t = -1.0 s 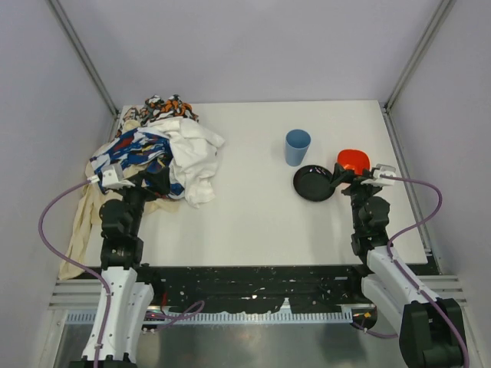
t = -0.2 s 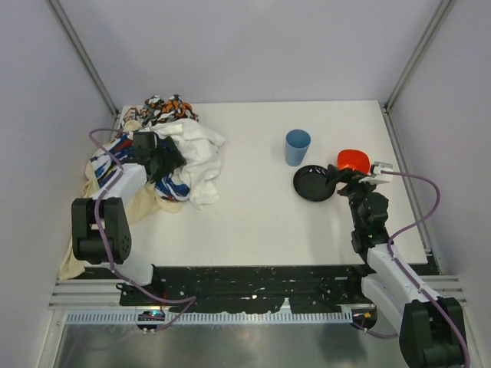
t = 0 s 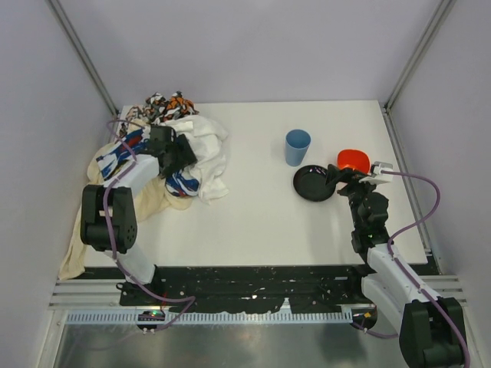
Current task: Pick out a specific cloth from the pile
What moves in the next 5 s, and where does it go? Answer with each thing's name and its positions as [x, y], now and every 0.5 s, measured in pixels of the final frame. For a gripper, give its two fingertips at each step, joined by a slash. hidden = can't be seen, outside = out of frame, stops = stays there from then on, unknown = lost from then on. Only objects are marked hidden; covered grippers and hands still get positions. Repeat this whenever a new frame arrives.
teal cloth: hidden hidden hidden hidden [180, 175] [178, 175] [177, 176] [177, 159] [179, 112] [237, 162] [264, 200]
white cloth: [203, 153] [216, 156] [218, 158] [185, 146] [160, 138] [151, 140] [150, 140] [153, 149] [154, 161] [170, 172] [173, 182]
blue patterned cloth: [147, 161] [161, 160] [159, 162] [166, 166] [160, 159] [156, 157] [155, 157] [159, 162] [168, 171] [170, 172] [160, 165]
cream cloth: [120, 196] [123, 194] [124, 195] [129, 201] [125, 202] [120, 202] [120, 202] [118, 204] [112, 209] [113, 210] [106, 201]
orange and black patterned cloth: [160, 111] [166, 114] [170, 114] [189, 115] [189, 113] [187, 115] [185, 115] [187, 120] [192, 130] [188, 125] [187, 126]
pink patterned cloth: hidden hidden hidden [217, 143] [213, 144] [205, 143] [201, 141] [205, 145] [216, 157] stops
left gripper: [194, 160]/[182, 169] [213, 170]/[200, 174] [204, 168]/[193, 170] [154, 151]/[143, 155] [127, 134]/[119, 138] [122, 126]/[114, 131] [122, 126]/[114, 130] [127, 130]/[119, 136] [135, 138]/[127, 145] [161, 141]/[143, 151] [185, 172]/[167, 179]
right gripper: [327, 185]/[330, 165] [326, 186]/[329, 166] [322, 186]/[322, 166] [245, 177]/[261, 191] [233, 151]/[229, 178] [211, 155]/[208, 182] [195, 151]/[195, 176] [191, 140]/[192, 150] [185, 84]/[187, 88] [232, 128]/[233, 132] [265, 182]/[266, 187]

